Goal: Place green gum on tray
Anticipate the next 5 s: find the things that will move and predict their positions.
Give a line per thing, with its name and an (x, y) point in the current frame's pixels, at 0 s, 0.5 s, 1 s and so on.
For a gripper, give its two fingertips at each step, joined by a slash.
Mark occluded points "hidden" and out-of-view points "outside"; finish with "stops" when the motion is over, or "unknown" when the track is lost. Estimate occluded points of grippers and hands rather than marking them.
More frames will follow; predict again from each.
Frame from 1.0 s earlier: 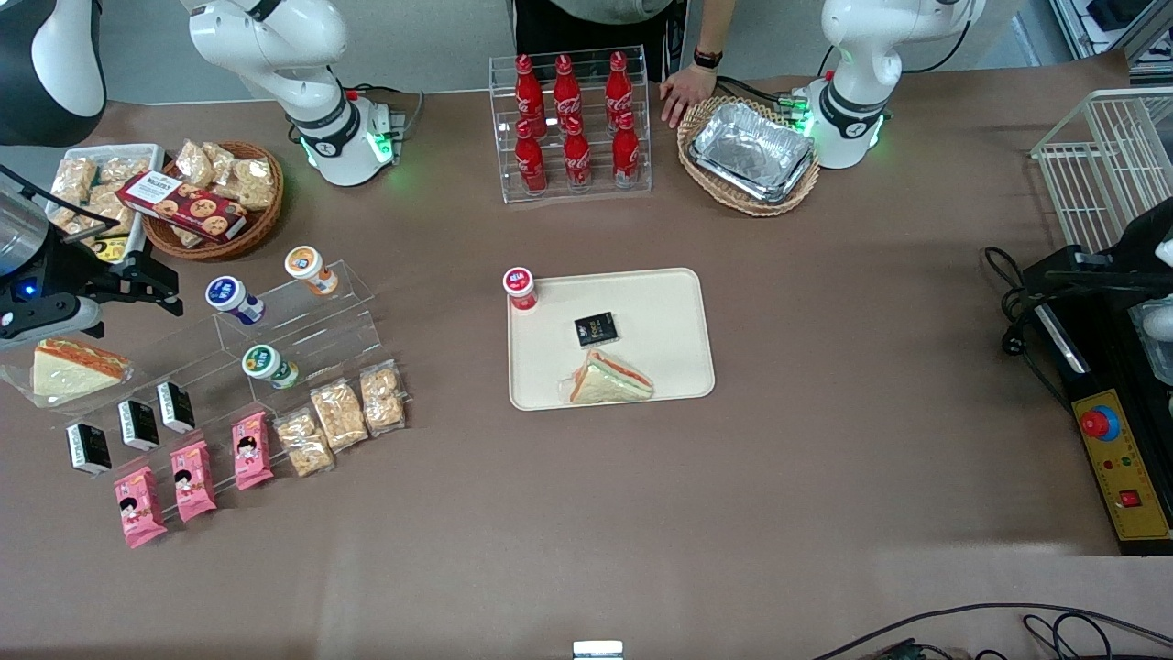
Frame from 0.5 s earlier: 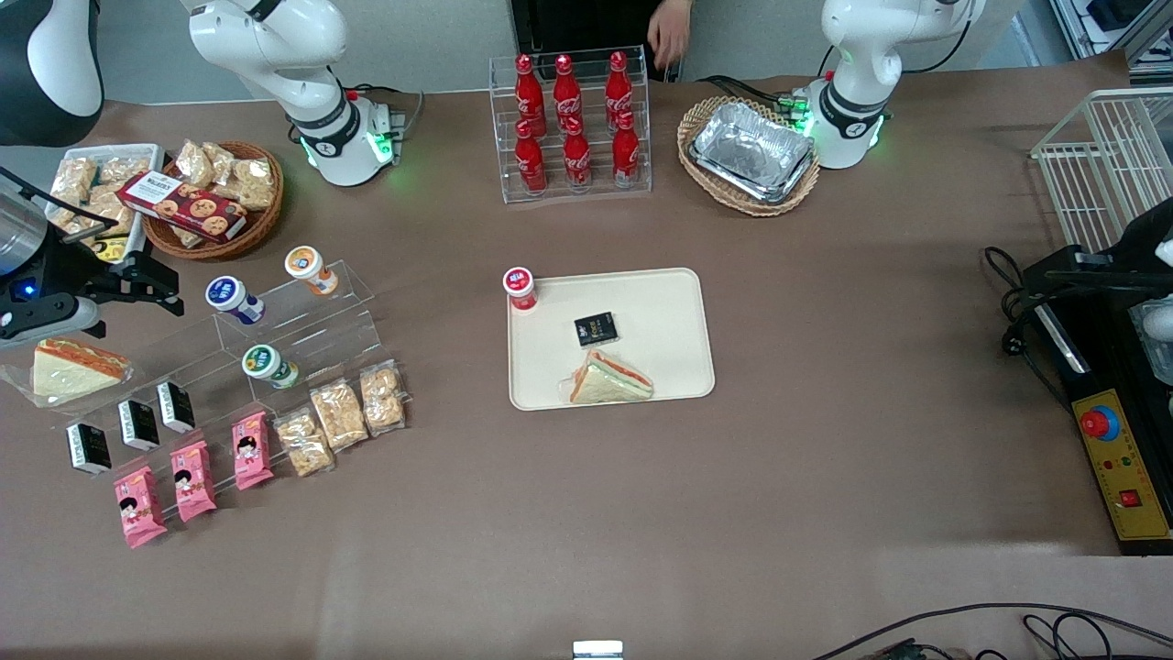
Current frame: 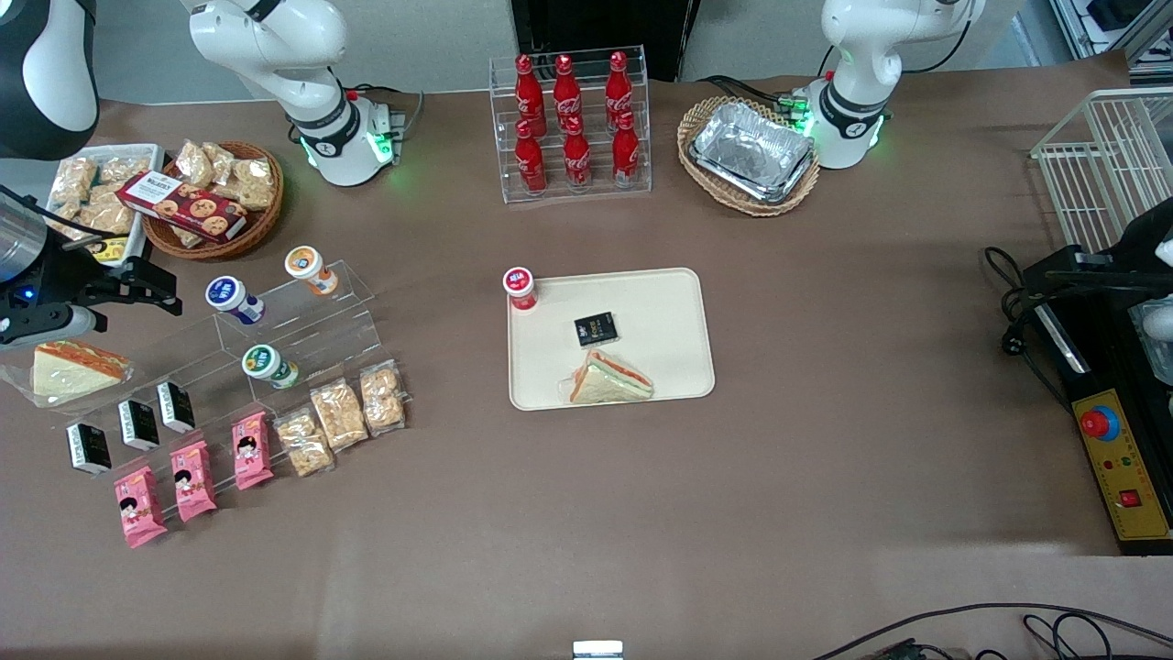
green gum bottle: (269, 367) (269, 367) (269, 367) (269, 367) (269, 367) (269, 367) (269, 367) (254, 360) (185, 319) (234, 297) (369, 266)
gripper: (109, 323)/(177, 308) (133, 332)/(198, 321) (206, 360)/(261, 351) (232, 354)/(283, 345) (237, 356)/(288, 348) (242, 362)/(291, 354) (254, 364)/(285, 358) (235, 360)/(268, 355) (157, 307)/(196, 300) (200, 286)/(243, 275) (350, 250)/(392, 242)

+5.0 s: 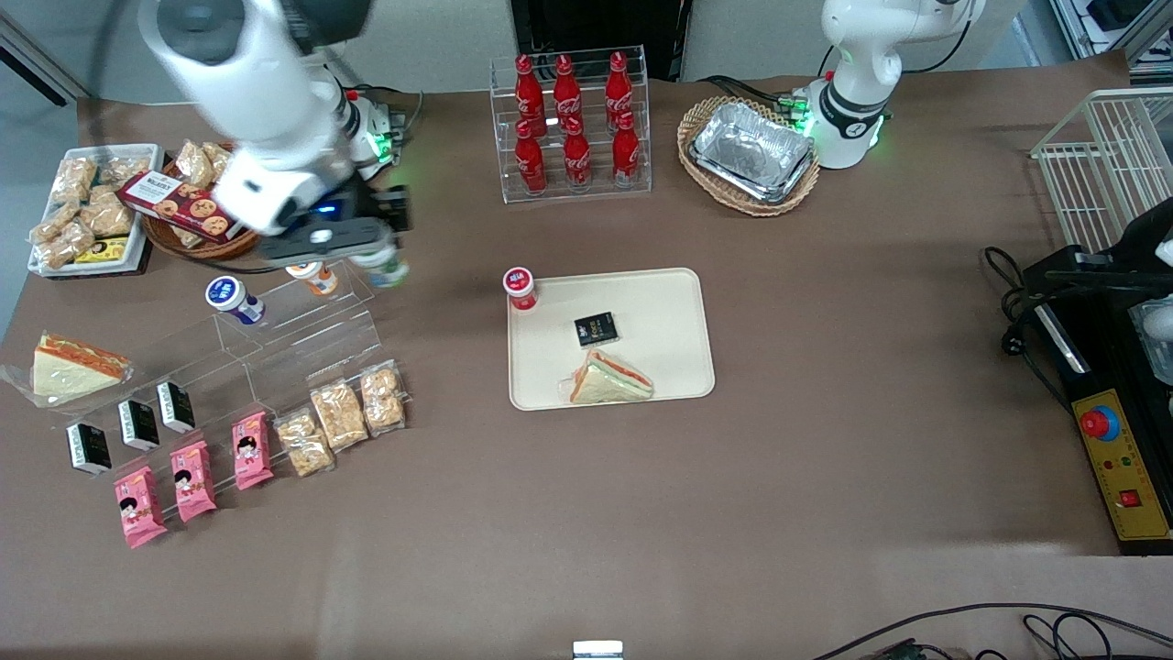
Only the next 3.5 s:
green gum bottle: (379, 264) (510, 276) (552, 305) (552, 313) hidden hidden hidden (552, 315)
gripper: (361, 248)/(403, 241) (497, 256)/(534, 251) (539, 296)/(571, 294) (540, 305)/(570, 304) (540, 308)/(569, 307) (540, 311)/(569, 310) (522, 315)/(570, 316) (445, 274)/(503, 275)

